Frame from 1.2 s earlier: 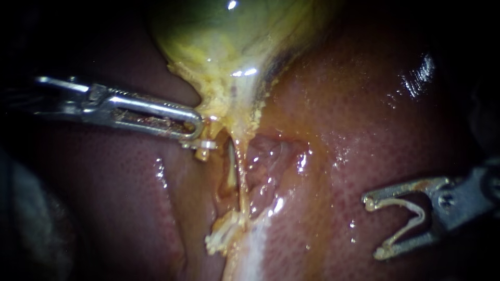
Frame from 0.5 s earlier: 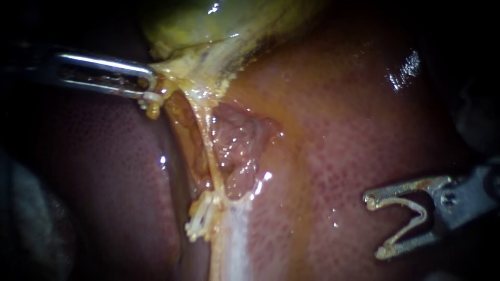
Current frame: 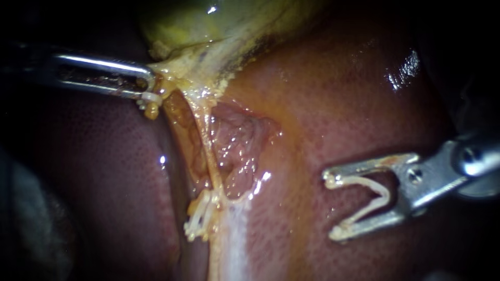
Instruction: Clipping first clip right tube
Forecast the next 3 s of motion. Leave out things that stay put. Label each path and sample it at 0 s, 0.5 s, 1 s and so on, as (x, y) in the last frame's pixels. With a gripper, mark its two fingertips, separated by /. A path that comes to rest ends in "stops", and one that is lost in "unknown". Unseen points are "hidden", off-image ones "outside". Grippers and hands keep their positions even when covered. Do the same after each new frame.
white surgical clip: (360, 200) (302, 190) (243, 181) (220, 190) (208, 208) (201, 210) (197, 202)
right gripper: (324, 176)/(330, 236) (274, 167)/(271, 221) (223, 158)/(212, 206) (197, 170)/(186, 214) (177, 189)/(171, 235) (171, 198)/(167, 225) (165, 195)/(163, 207)

